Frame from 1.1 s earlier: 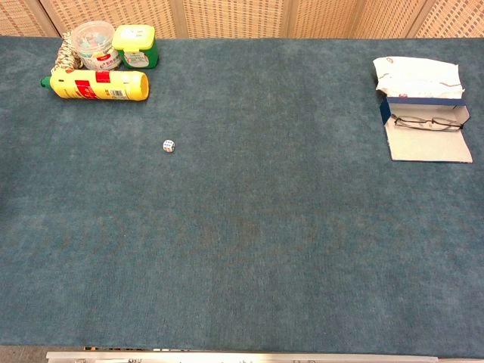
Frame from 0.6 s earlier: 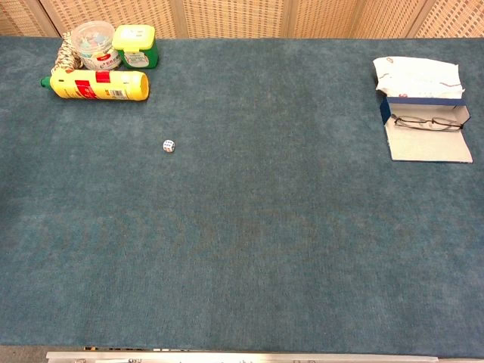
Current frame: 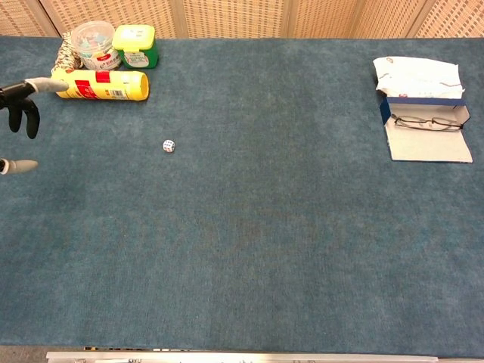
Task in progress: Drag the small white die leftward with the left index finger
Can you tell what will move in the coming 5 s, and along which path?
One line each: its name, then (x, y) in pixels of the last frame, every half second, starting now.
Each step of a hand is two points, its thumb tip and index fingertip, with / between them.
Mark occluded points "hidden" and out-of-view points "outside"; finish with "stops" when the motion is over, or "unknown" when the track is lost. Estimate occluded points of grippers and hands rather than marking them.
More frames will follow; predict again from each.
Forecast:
small white die: (169, 146) (169, 146) (169, 146) (169, 146) (169, 146) (169, 146) (169, 146) (165, 145) (159, 144) (152, 141) (147, 143)
silver robot hand: (36, 164)/(67, 86) (76, 137)/(122, 120) (104, 139)/(150, 135) (126, 140)/(172, 137) (139, 144)/(181, 142) (148, 147)/(189, 146) (145, 146)/(183, 145) (139, 146)/(176, 146) (132, 144)/(167, 144) (124, 140)/(160, 140) (113, 136)/(148, 135)

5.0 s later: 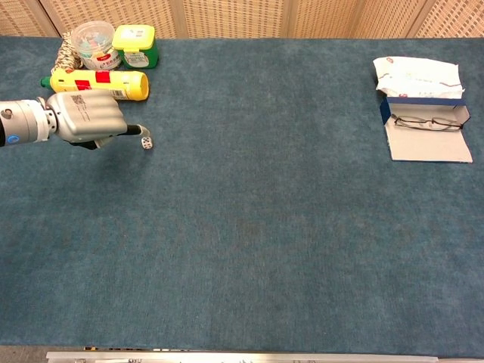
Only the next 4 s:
small white die: (147, 143) (147, 143) (147, 143) (145, 143) (139, 144) (133, 144) (129, 146) stops
silver robot hand: (113, 136)/(148, 135) (121, 137)/(157, 137) (126, 140)/(160, 139) (120, 142)/(155, 141) (112, 142)/(146, 140) (104, 141)/(138, 139) (96, 138)/(132, 135) (75, 125)/(112, 109) (6, 104)/(27, 39)

